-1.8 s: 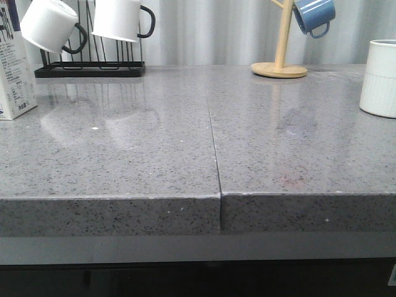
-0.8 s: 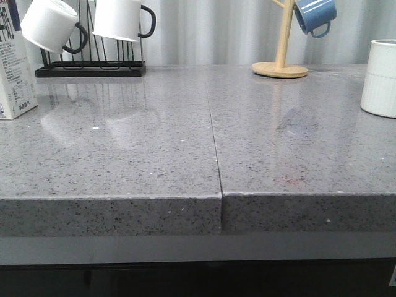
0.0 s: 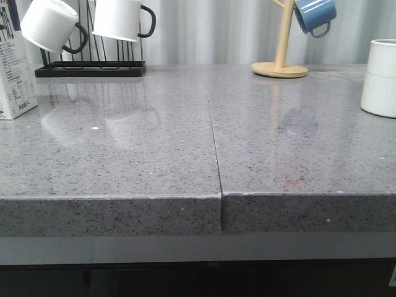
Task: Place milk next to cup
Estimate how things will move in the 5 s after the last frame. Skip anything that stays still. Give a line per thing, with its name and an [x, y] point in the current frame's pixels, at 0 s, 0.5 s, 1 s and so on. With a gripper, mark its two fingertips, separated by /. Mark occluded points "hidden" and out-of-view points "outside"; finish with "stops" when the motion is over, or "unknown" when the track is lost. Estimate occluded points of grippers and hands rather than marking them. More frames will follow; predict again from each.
white HOME mug: [393, 79] [393, 79] [393, 79] [393, 79] [390, 71] [385, 61] [381, 52] [283, 44] [228, 65] [216, 71] [215, 75]
robot's right gripper: outside outside outside outside outside outside outside [309, 35]/[311, 35] [251, 59]/[253, 59] [245, 70]/[247, 70] [241, 78]/[249, 78]

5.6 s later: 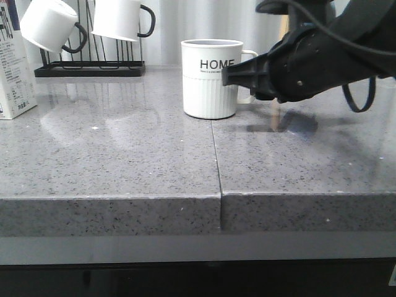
robot's right gripper: [251, 86]/[270, 86] [299, 47]/[322, 47] outside outside outside outside stops

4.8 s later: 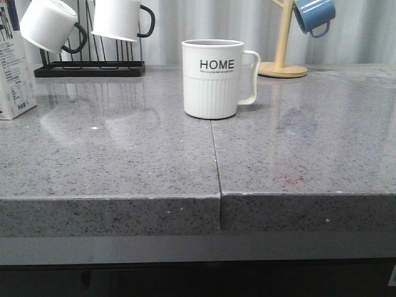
blue and white milk carton: [1, 54] [1, 54] [1, 54] [1, 54] [1, 54] [2, 52] [34, 32] [81, 15] [127, 36] [140, 49] [142, 51]
robot's left gripper: outside outside outside/[28, 71] outside/[35, 63] [11, 67]/[52, 61] [21, 64]/[45, 61] [20, 45]/[45, 42] outside [176, 42]/[198, 36] [176, 51]/[198, 45] [164, 39]/[209, 24]

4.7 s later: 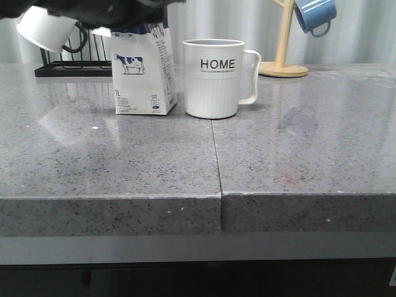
robot's left gripper: [173, 53]/[202, 45] [167, 50]/[213, 35] [156, 48]/[206, 31] outside outside outside outside outside outside outside outside

